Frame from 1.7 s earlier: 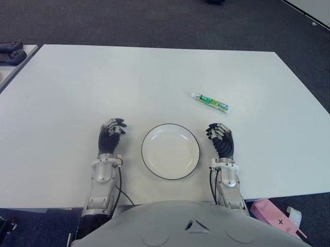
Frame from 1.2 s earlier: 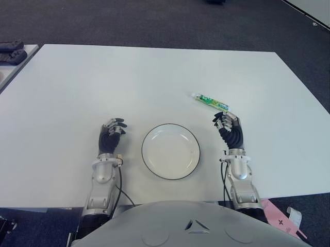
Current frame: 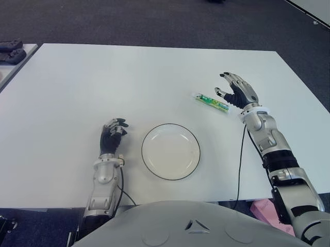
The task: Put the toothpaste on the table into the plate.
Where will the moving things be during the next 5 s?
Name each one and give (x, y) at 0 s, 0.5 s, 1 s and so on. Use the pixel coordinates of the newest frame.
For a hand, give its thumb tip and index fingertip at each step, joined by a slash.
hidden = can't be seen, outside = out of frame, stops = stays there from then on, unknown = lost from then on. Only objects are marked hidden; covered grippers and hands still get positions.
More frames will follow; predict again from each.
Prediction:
left robot hand: (126, 133)/(128, 126) (126, 134)/(128, 127) (125, 135)/(127, 127) (124, 136)/(126, 128) (125, 137)/(127, 129) (123, 139)/(125, 131) (121, 141)/(123, 134) stops
right robot hand: (216, 90)/(220, 75) (211, 94)/(214, 81) (207, 98)/(209, 86) (202, 102)/(203, 92) (199, 108)/(200, 98) (198, 109)/(198, 100) (198, 108)/(198, 101) (201, 108)/(200, 100) (205, 107)/(202, 99) stops

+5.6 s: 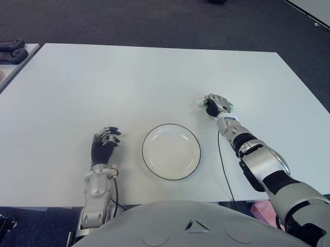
green toothpaste tube: (217, 105) (209, 103) (201, 101) (193, 102) (181, 118) (175, 136) (173, 146) (173, 149) (176, 150) stops
right robot hand: (207, 105)/(205, 99) (199, 104)/(196, 98) (191, 103)/(187, 96) (183, 106)/(177, 99) (173, 127)/(165, 121) (170, 145)/(161, 142) (169, 156)/(160, 154) (170, 158)/(159, 153) (166, 166)/(150, 148) (165, 169)/(149, 146) (171, 160)/(156, 134)

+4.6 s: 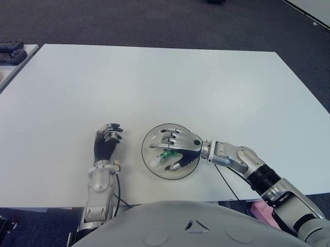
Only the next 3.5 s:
right robot hand: (166, 169)/(150, 146) (173, 158)/(158, 131) (181, 134)/(175, 116) (200, 117)/(194, 110) (216, 115)/(208, 114) (219, 121)/(211, 121) (221, 126)/(214, 127) (221, 127)/(214, 128)

